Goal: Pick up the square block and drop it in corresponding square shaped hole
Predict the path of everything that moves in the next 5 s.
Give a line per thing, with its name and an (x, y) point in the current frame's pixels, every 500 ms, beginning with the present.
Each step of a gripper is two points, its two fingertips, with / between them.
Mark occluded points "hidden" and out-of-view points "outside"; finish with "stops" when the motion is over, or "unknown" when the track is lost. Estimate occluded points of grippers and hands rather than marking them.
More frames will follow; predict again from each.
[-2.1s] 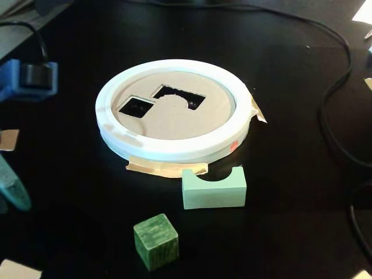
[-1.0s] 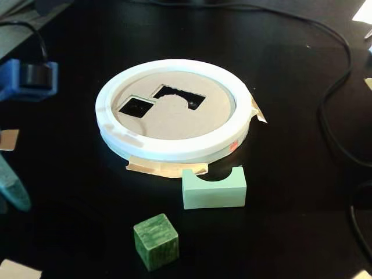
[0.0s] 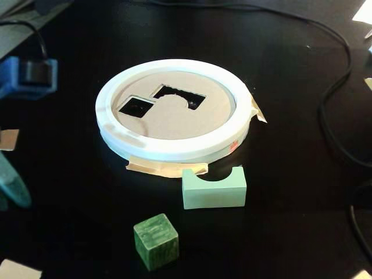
dark green cube: (156, 242) (156, 242) (156, 242) (156, 242) (155, 240) (149, 231) (150, 210) (141, 123) (131, 62) (132, 77) (136, 90)
gripper: (14, 218)/(34, 216) (17, 165)/(27, 148) (141, 144)/(176, 151) (142, 212)/(178, 243) (132, 227)/(166, 263) (132, 228)/(151, 248) (133, 226)/(147, 240) (108, 120)/(122, 128) (111, 57)/(128, 59) (119, 81)/(135, 83) (130, 98)/(145, 98)

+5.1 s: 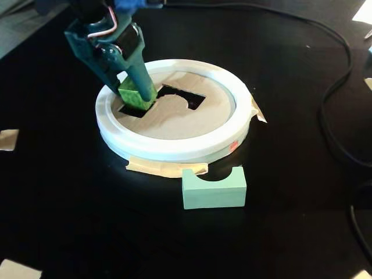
dark green cube: (137, 93) (137, 96) (135, 103) (135, 104) (135, 104) stops
gripper: (129, 98)/(145, 99) (128, 99)/(144, 100) (119, 107)/(161, 111) (109, 94)/(151, 99) (126, 108)/(168, 113) (134, 113)/(175, 117) (135, 113)/(178, 115) (101, 108)/(147, 114) (41, 158)/(72, 159) (25, 199)/(49, 184) (23, 213)/(50, 203)

